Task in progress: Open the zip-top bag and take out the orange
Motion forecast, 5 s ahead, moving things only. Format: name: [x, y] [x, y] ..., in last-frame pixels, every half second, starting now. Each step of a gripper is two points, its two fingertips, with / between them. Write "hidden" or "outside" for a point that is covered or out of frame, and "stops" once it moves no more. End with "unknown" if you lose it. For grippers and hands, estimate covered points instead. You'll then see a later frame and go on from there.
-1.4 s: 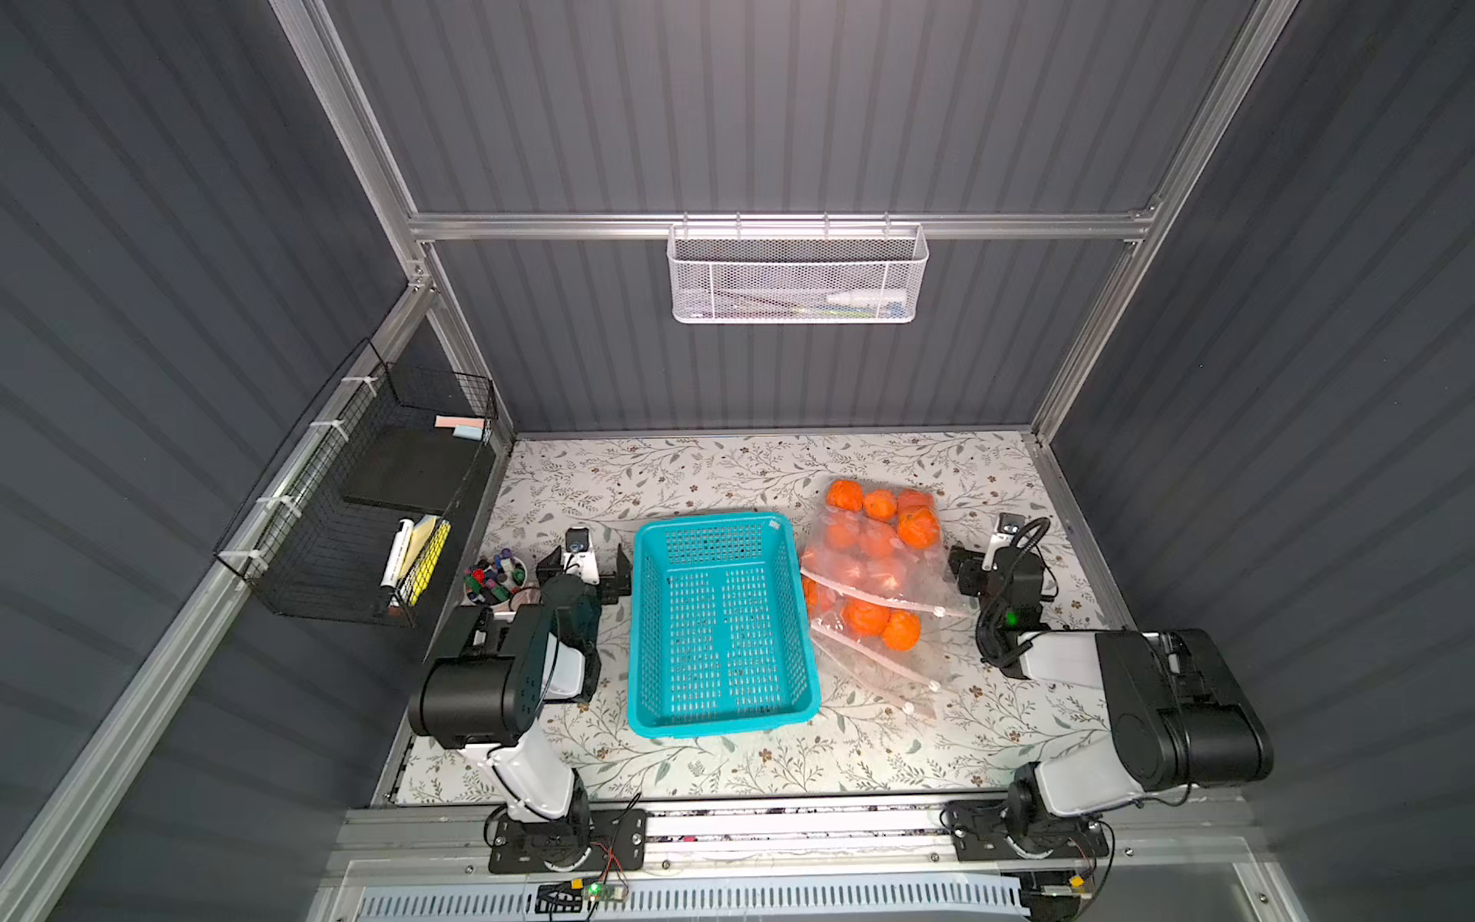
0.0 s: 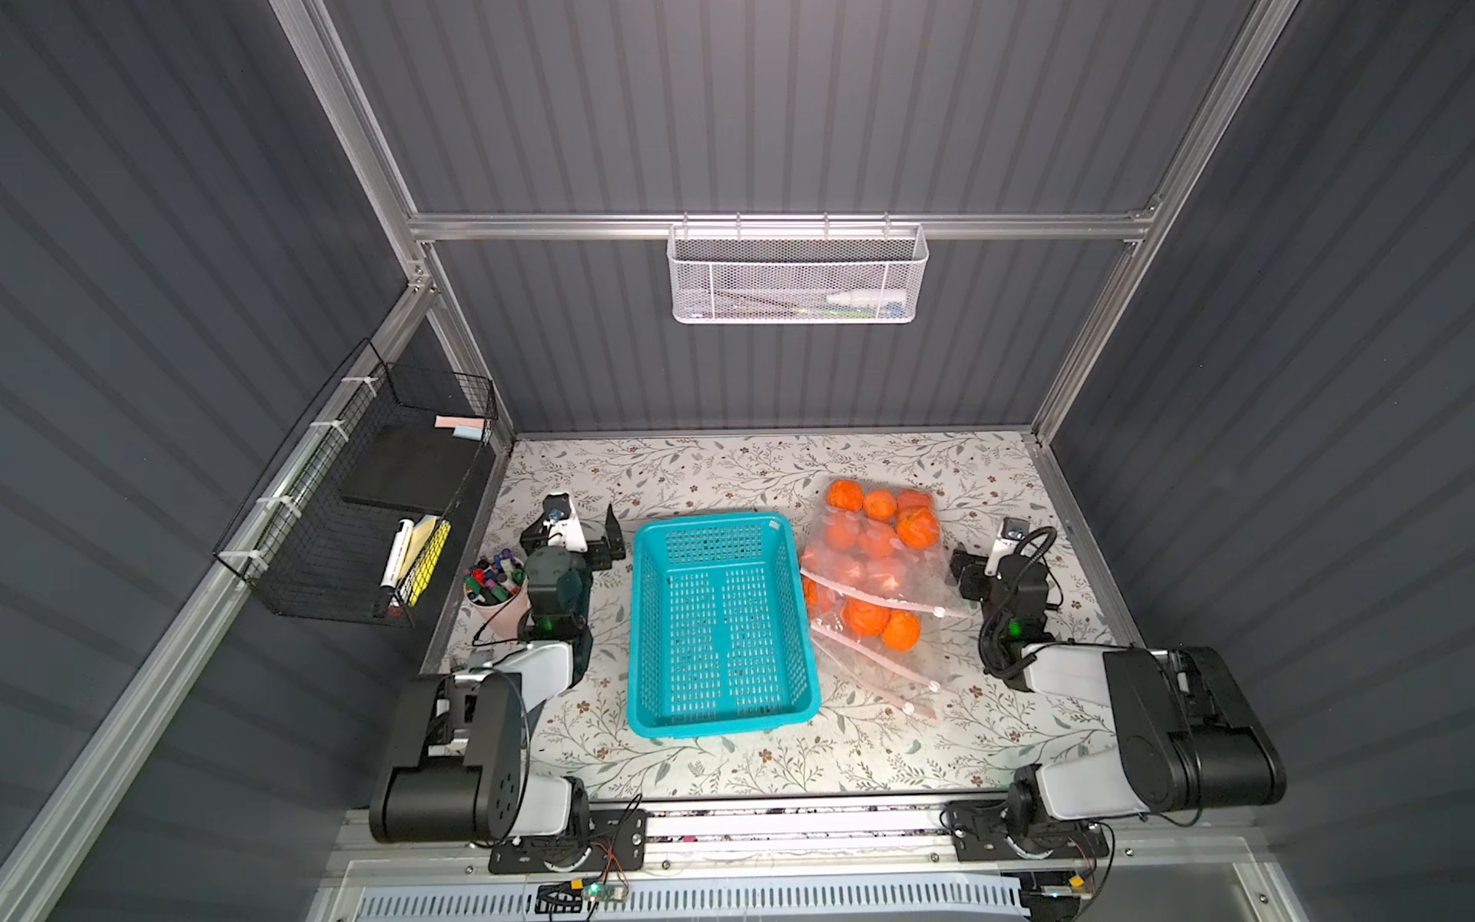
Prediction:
robot's left gripper: [554, 512]/[611, 505] [573, 476]/[623, 461] [633, 445]/[685, 447] [659, 458]/[709, 475] [660, 452]/[709, 473] [833, 455]/[861, 507] [935, 567]/[934, 614] [945, 579]/[944, 612] [947, 590]/[947, 607] [943, 590]/[943, 595] [929, 565]/[930, 570]
robot's right gripper: [960, 547]/[1016, 555] [1018, 466]/[1077, 493] [971, 602]/[993, 640] [955, 615]/[956, 649] [951, 607]/[951, 619] [959, 597]/[959, 597] [953, 596]/[953, 596] [953, 595]/[952, 595] [951, 596]/[951, 596] [953, 591]/[953, 591] [967, 561]/[967, 561]

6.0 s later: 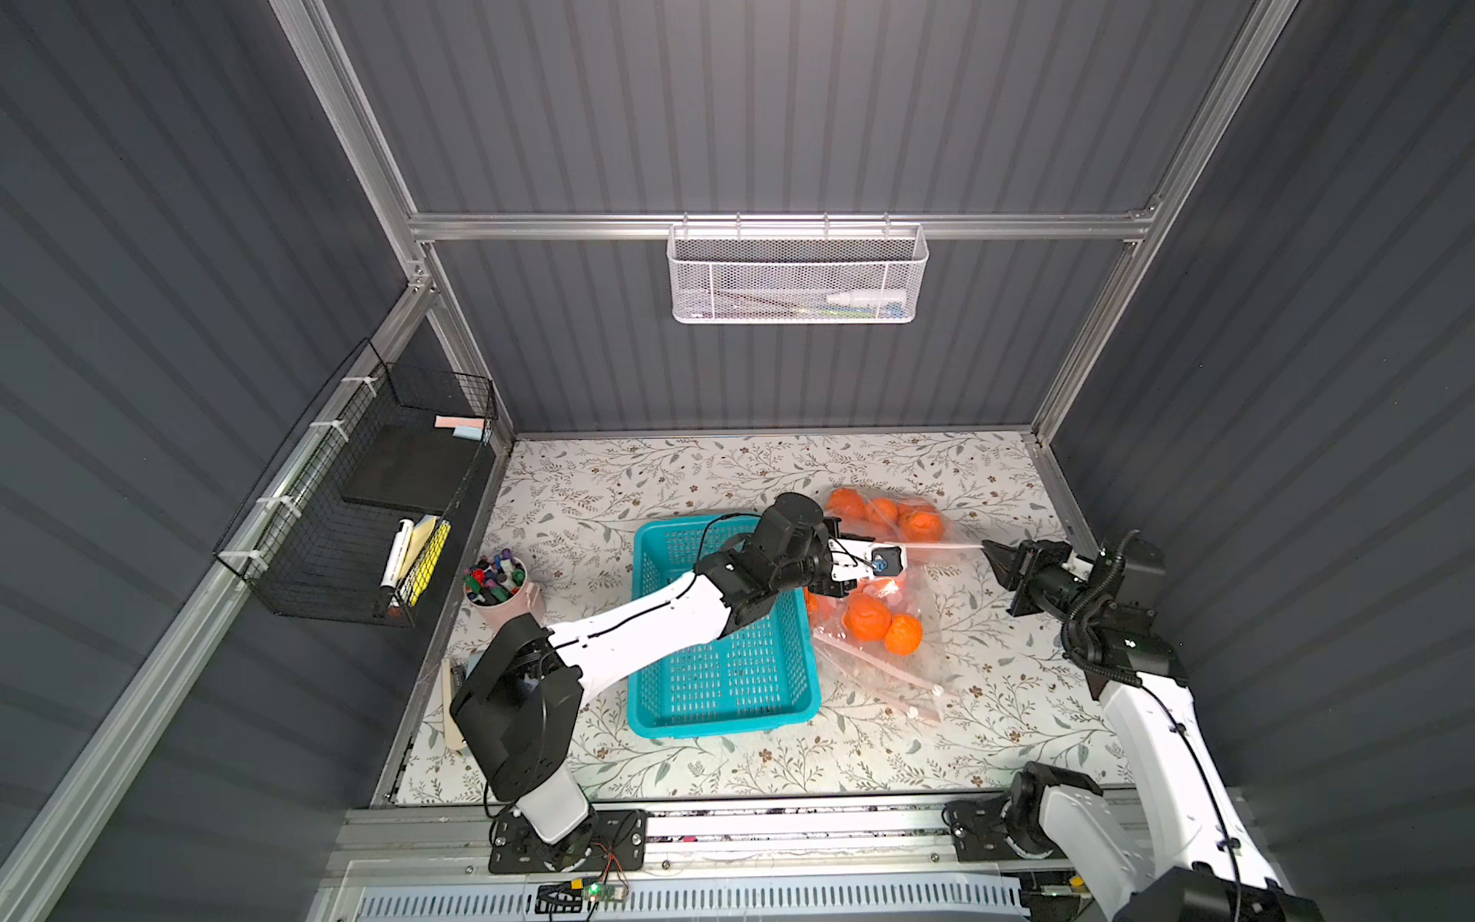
pink-dotted zip-top bag of oranges: [890, 528] [890, 528] [890, 528] [891, 528] [892, 530] [892, 530] [892, 530] [894, 530] [920, 478] [932, 444] [870, 433]
orange: [880, 528] [880, 528] [880, 528] [880, 529] hidden hidden hidden hidden [922, 521] [929, 494] [865, 499]
robot's left gripper: [868, 540]/[868, 545] [851, 540]/[853, 546] [842, 544]/[843, 549] [845, 494]/[857, 548] [905, 498]/[912, 546] [926, 520]/[929, 556] [916, 538]/[918, 554] [915, 544]/[915, 544] [941, 397]/[942, 397] [942, 331]/[942, 331] [885, 281]/[886, 282]
robot's right gripper: [986, 544]/[986, 544] [987, 544]/[987, 544] [985, 544]/[985, 544] [993, 536]/[993, 536] [984, 547]/[984, 547] [982, 548]/[982, 548] [982, 549]/[982, 549] [990, 521]/[989, 556] [1017, 503]/[1025, 527] [941, 604]/[951, 617] [856, 645]/[866, 653]

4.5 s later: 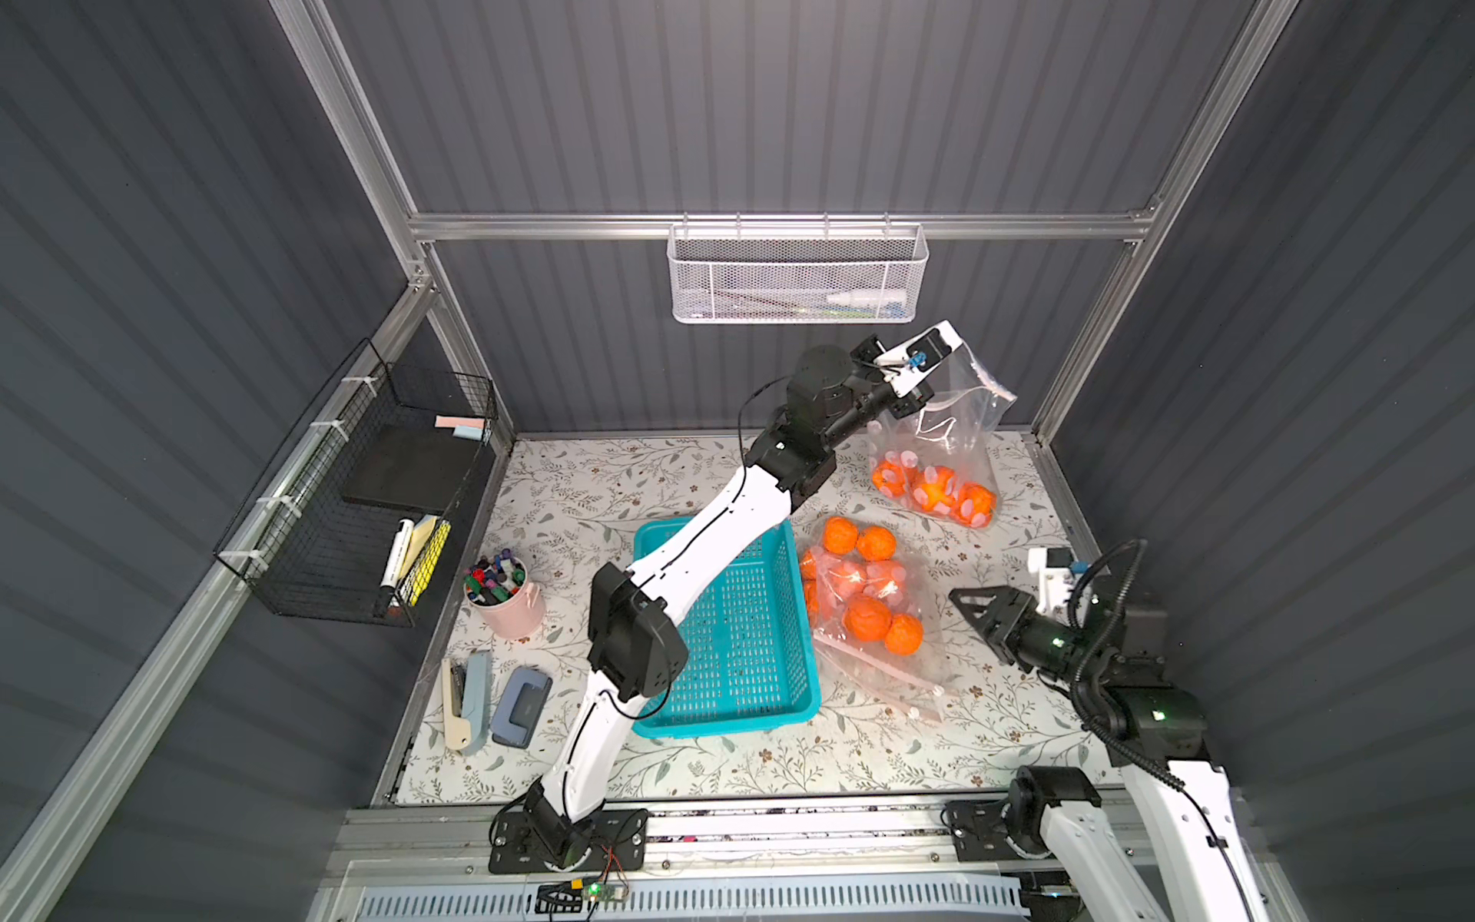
pink-dotted zip-top bag of oranges: [936, 445] [874, 434] [864, 452] [875, 475] [887, 499] [913, 540] [911, 592] [900, 588] [895, 588] stops
clear zip-top bag of oranges: [871, 615] [868, 615] [860, 585] [865, 559] [870, 533] [871, 510] stops
orange: [933, 493] [870, 499] [860, 523] [865, 532] [870, 542] [895, 565] [917, 608] stops
robot's left gripper: [943, 334]/[943, 334] [889, 277]/[890, 278] [870, 314]/[870, 314] [892, 363]/[892, 363] [923, 405]/[923, 405] [956, 506]/[956, 506] [958, 556]/[958, 556] [978, 558]/[978, 558] [982, 549]/[987, 552] [878, 482]/[910, 496] [875, 547]/[900, 566]
robot's right gripper: [948, 596]/[959, 610] [860, 645]/[869, 654] [834, 594]/[842, 601] [868, 537]/[879, 550] [981, 496]/[992, 517] [1000, 510]/[1012, 531] [990, 595]/[996, 600] [948, 577]/[951, 580] [946, 558]/[949, 561] [937, 634]/[941, 638] [926, 650]/[933, 655]

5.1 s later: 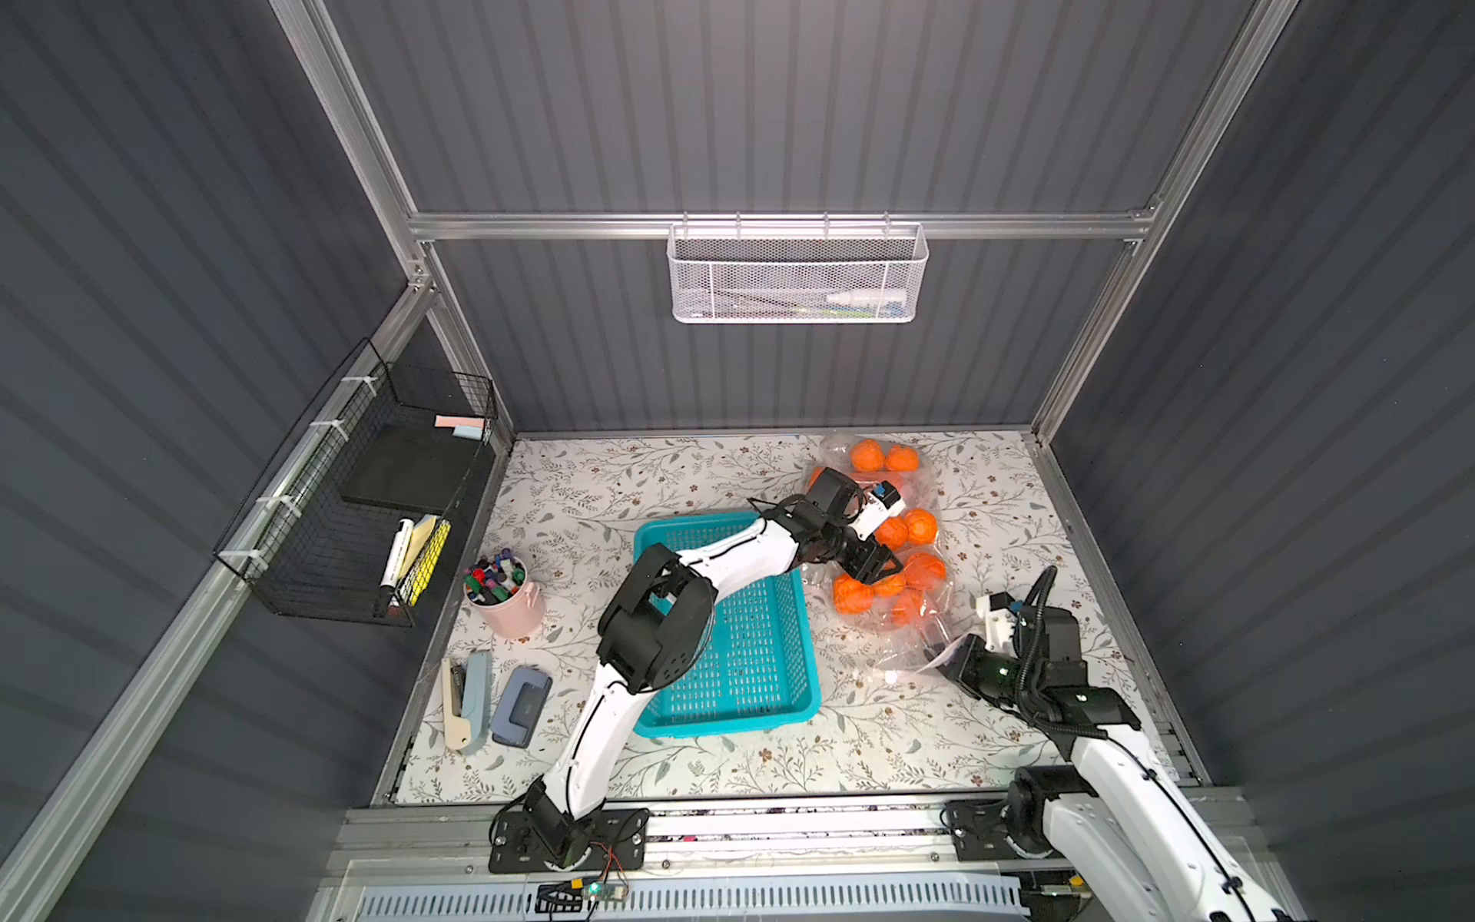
orange: [906, 604] [906, 606] [907, 605] [908, 602] [907, 601] [903, 611] [903, 616] [901, 618] [897, 596] [881, 625] [882, 623]
robot's left gripper: [879, 551]/[900, 567] [882, 576]/[903, 595] [896, 583]/[897, 584] [908, 543]/[909, 543] [905, 539]/[905, 539] [897, 549]/[897, 549] [895, 548]/[895, 548] [900, 541]/[900, 541] [910, 543]/[910, 543] [911, 557]/[911, 557] [890, 540]/[890, 540]
robot's right gripper: [926, 652]/[933, 657] [925, 649]/[934, 655] [926, 649]/[934, 655] [926, 646]/[934, 652] [927, 629]/[935, 634] [920, 650]/[923, 654] [929, 669]/[934, 674] [927, 683]/[933, 689] [928, 680]/[935, 687] [922, 670]/[938, 685] [917, 666]/[931, 683]

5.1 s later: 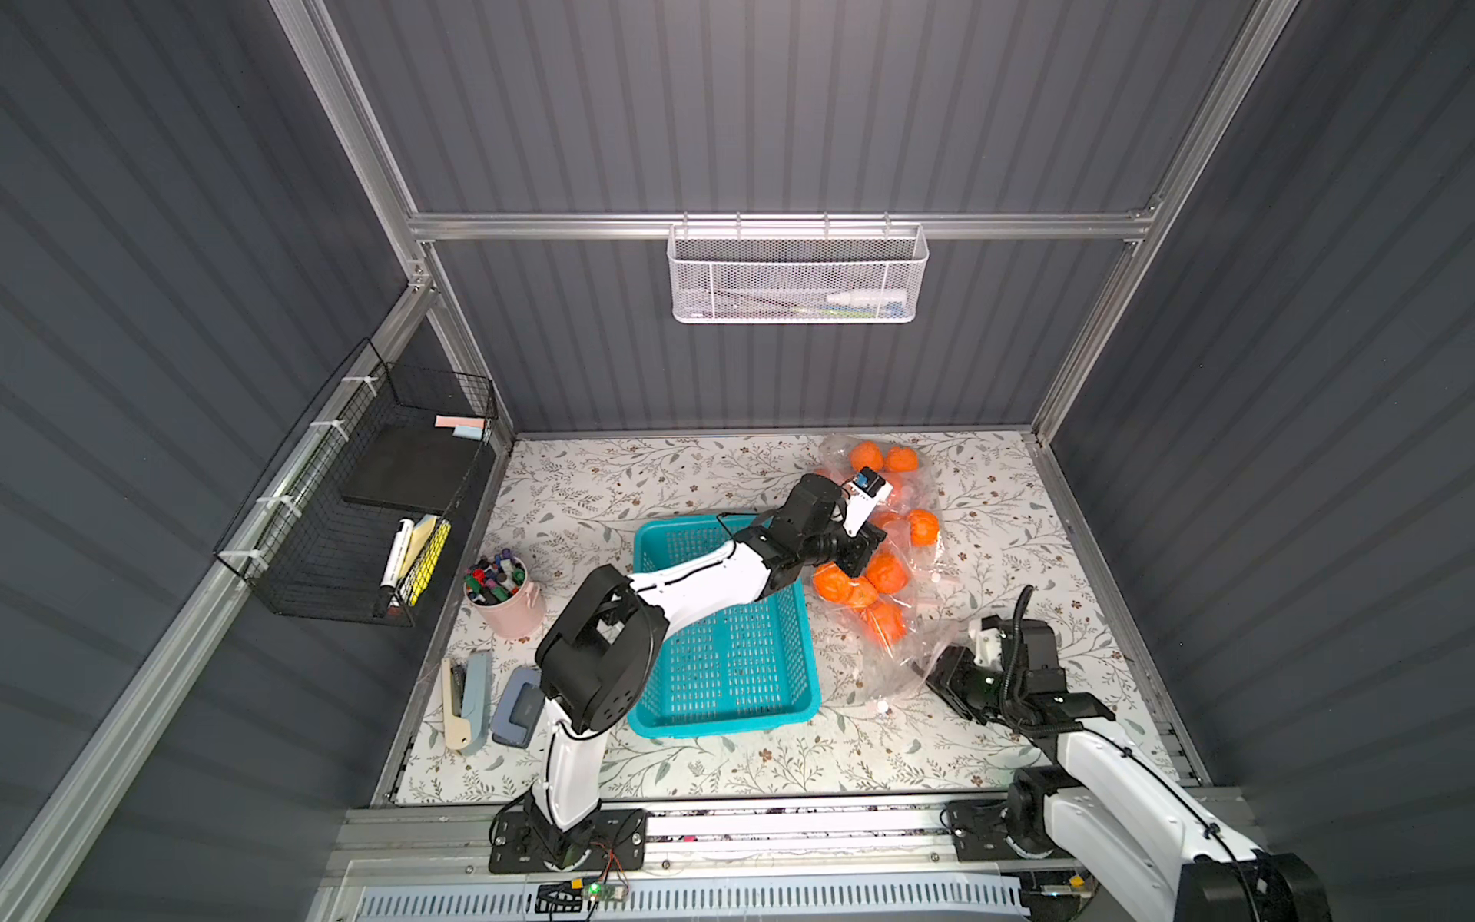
orange: [883, 622] [885, 615] [887, 608] [884, 627] [880, 662] [886, 671] [883, 665] [877, 656] stops
robot's left gripper: [885, 538]/[885, 538] [884, 535]/[884, 535] [898, 520]/[898, 520] [891, 535]/[891, 535] [883, 524]/[883, 524] [857, 478]/[887, 500] [920, 552]/[928, 560] [872, 536]/[875, 538] stops
robot's right gripper: [914, 666]/[928, 680] [915, 668]/[915, 668] [924, 663]/[924, 663] [933, 664]/[933, 664] [943, 667]/[943, 667] [944, 672]/[944, 672] [943, 675]/[943, 675] [936, 672]/[936, 673] [935, 635]/[941, 639] [919, 655]/[919, 655] [889, 623]/[917, 635]

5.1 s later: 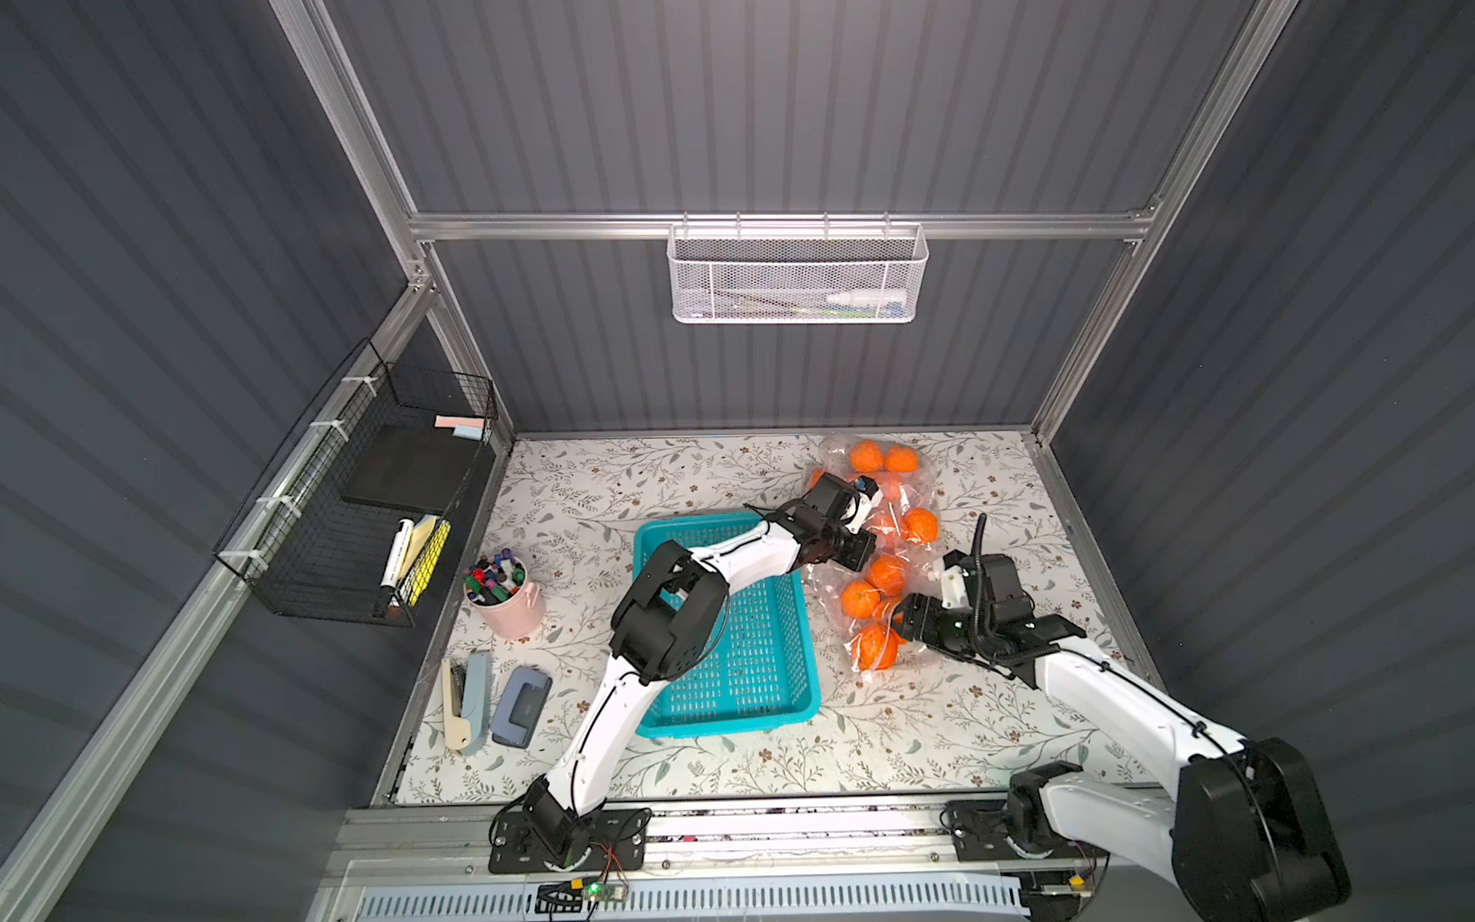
orange: [873, 648] [872, 646] [866, 648] [863, 649] [857, 645] [879, 649] [893, 644] [841, 610] [747, 571] hidden hidden
robot's left gripper: [870, 547]/[872, 548] [870, 547]/[872, 548] [869, 549]/[871, 550] [868, 550]/[870, 550] [867, 550]/[869, 551] [866, 554]/[867, 555] [863, 551]/[878, 557] [827, 481]/[861, 492] [681, 520]/[725, 525] [635, 537]/[682, 538] [636, 546]/[684, 548]
robot's right gripper: [888, 616]/[919, 629] [889, 617]/[914, 625] [882, 654]/[898, 658] [857, 647]/[888, 647] [847, 646]/[872, 647] [879, 655]/[906, 656] [890, 648]/[915, 646] [855, 620]/[875, 614] [730, 573]/[756, 565] [689, 580]/[714, 574] [663, 577]/[693, 571]

